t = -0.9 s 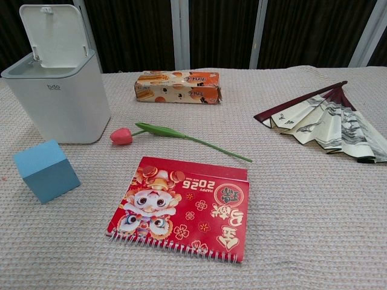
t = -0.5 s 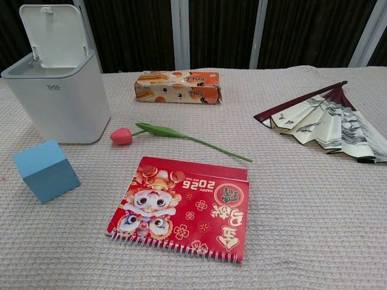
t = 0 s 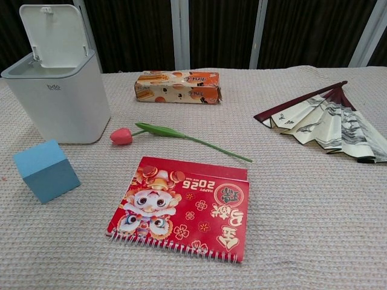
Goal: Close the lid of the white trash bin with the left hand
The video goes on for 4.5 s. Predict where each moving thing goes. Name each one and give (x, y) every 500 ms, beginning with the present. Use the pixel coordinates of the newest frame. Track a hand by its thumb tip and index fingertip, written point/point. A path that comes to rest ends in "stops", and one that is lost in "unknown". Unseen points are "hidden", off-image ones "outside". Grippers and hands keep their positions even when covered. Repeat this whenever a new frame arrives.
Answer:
white trash bin lid: (56, 36) (56, 36) (56, 36) (56, 36) (54, 36) (48, 39) (44, 53) (50, 63) stops
left robot hand: outside outside outside (31, 11)/(24, 16) (33, 14)/(25, 20) (29, 17)/(15, 22) (39, 41)/(8, 48) (45, 66)/(9, 69) (44, 64)/(10, 68) (28, 42)/(7, 46)

